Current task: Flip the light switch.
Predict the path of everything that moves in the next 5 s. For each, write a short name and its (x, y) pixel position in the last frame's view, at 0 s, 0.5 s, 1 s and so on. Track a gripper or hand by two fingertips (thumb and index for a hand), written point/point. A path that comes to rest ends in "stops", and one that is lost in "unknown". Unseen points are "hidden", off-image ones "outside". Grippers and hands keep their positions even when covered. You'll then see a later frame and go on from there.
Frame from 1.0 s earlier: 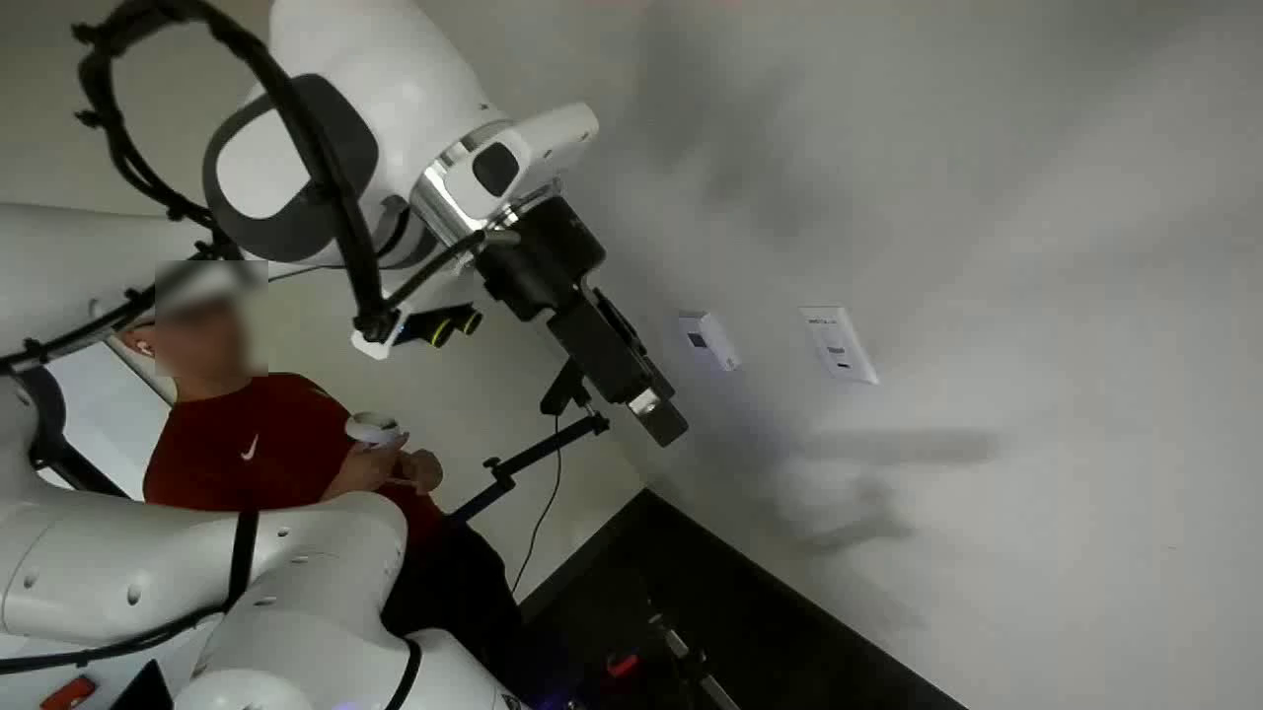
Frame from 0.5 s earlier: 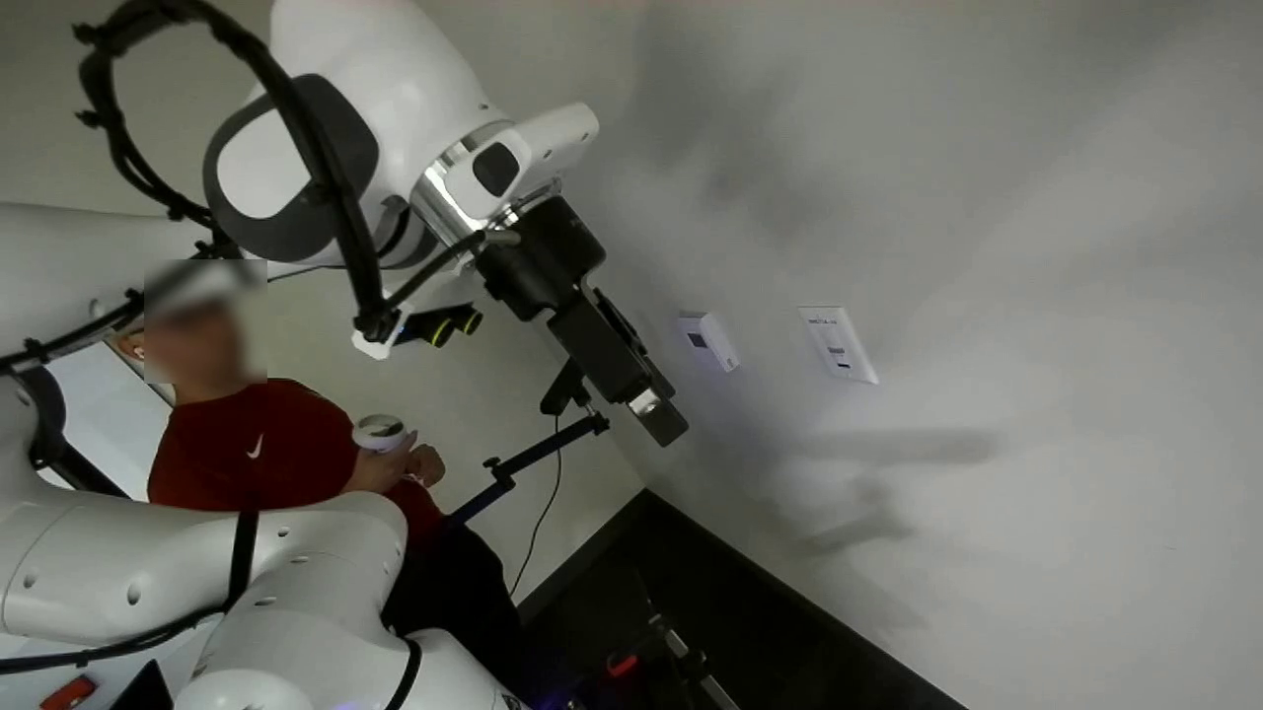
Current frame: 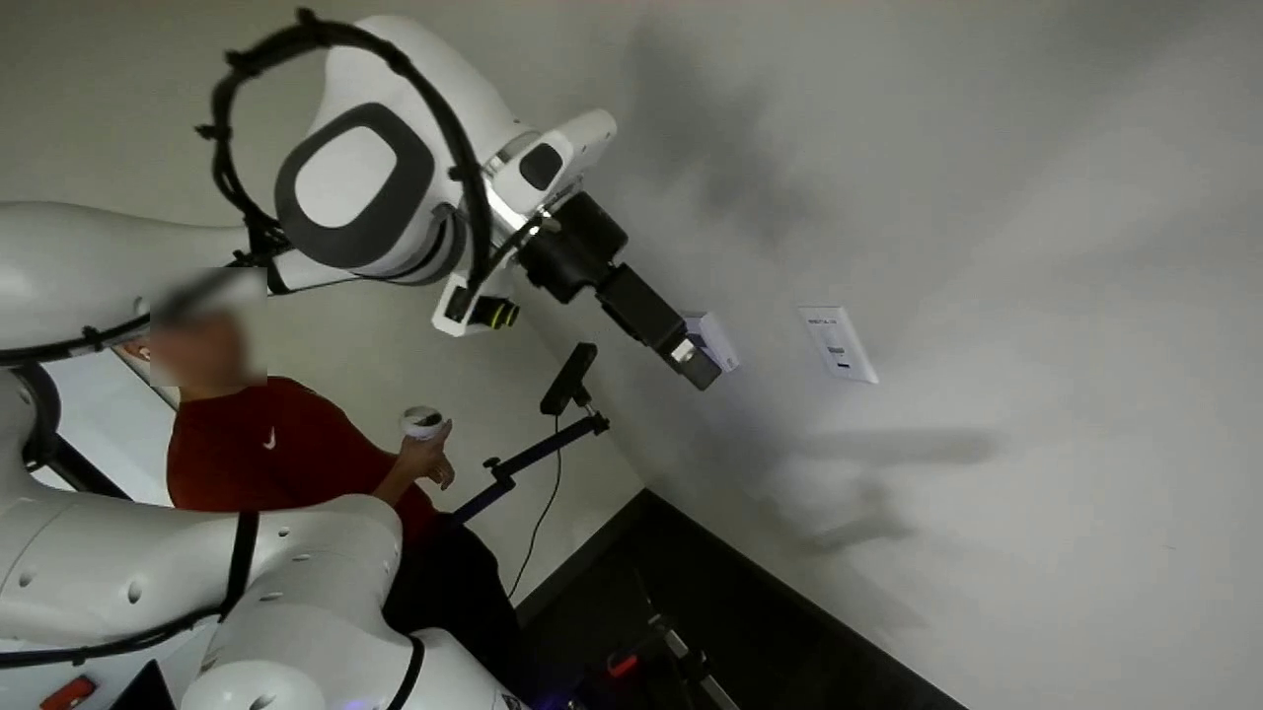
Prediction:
hand on the left: (432, 428)/(450, 422) (432, 420)/(447, 415) (391, 452)/(408, 452) (396, 456)/(413, 455) (401, 460)/(418, 459) (406, 462)/(424, 460) (413, 453)/(431, 451) (422, 449)/(439, 445) stops
hand on the right: (434, 465)/(440, 487) (465, 489)/(471, 507) (480, 513)/(485, 532) stops
gripper: (713, 379)/(689, 367) (727, 382)/(698, 372) (728, 382)/(699, 371) (769, 380)/(752, 365) (786, 389)/(785, 389) (804, 393)/(804, 393) (806, 391)/(806, 391) (819, 380)/(819, 380) (831, 377)/(831, 377) stops

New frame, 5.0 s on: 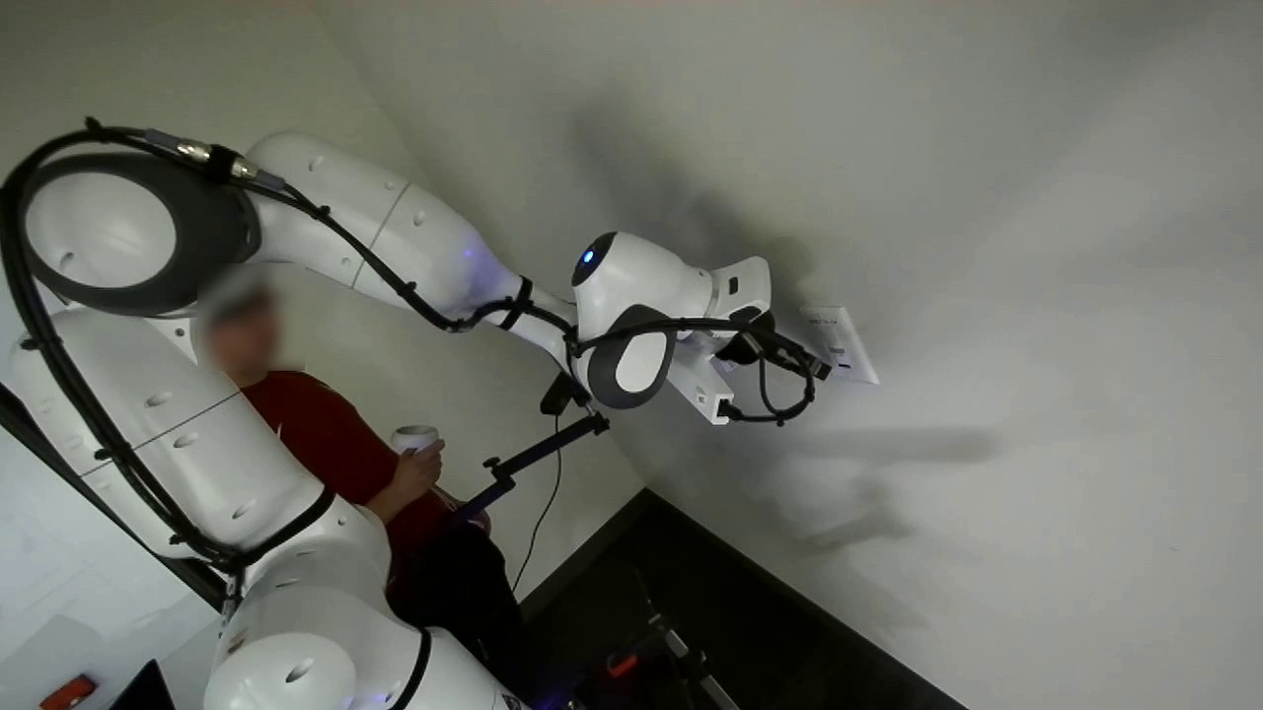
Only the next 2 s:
hand on the left: (426, 446)/(442, 442) (428, 444)/(444, 442) (434, 445)/(450, 442) (408, 441)/(424, 439) (379, 436)/(397, 436)
gripper: (826, 372)/(826, 372) (828, 371)/(827, 370) (834, 366)/(833, 366) (840, 369)/(840, 369) (867, 404)/(866, 404)

